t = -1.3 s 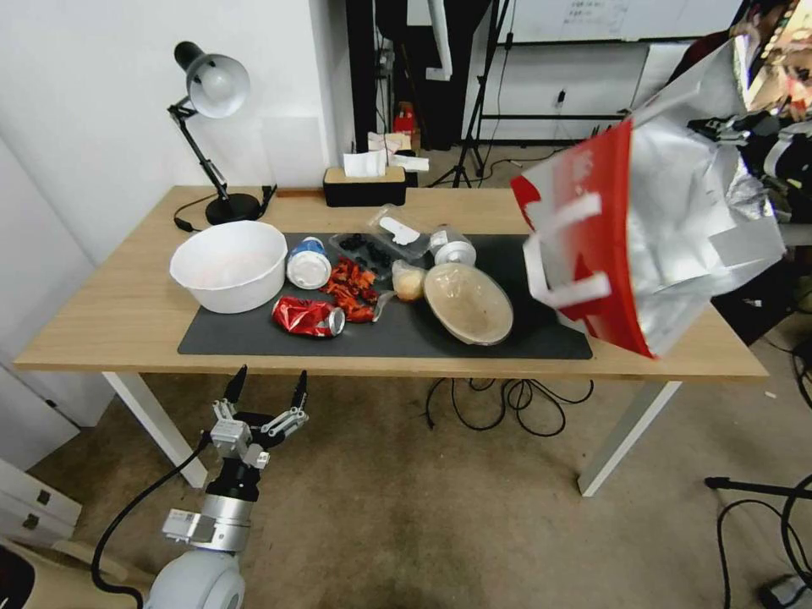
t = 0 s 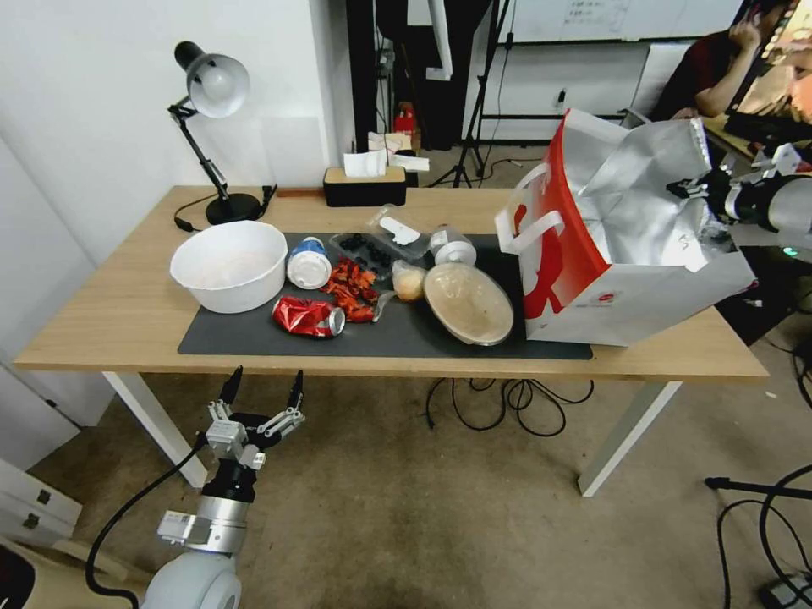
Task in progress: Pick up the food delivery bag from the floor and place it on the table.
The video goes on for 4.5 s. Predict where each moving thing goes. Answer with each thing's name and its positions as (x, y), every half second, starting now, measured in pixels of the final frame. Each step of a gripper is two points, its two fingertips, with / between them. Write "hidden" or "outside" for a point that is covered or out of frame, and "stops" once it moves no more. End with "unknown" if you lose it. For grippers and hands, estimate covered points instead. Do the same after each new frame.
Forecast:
robot's left gripper: (242, 367)/(300, 373) (241, 366)/(298, 371) (238, 367)/(296, 372) (238, 367)/(296, 372) (236, 363)/(295, 368) (216, 349)/(278, 354) (229, 350)/(289, 357) (232, 362)/(292, 372) (227, 370)/(287, 378) (219, 363)/(280, 371)
robot's right gripper: (675, 185)/(675, 185) (687, 188)/(687, 188) (701, 180)/(681, 162) (765, 187)/(709, 156) outside/(753, 130) (713, 164)/(641, 165) (665, 347)/(595, 349) (677, 395)/(606, 385) (645, 381)/(581, 378) (616, 385)/(557, 388)

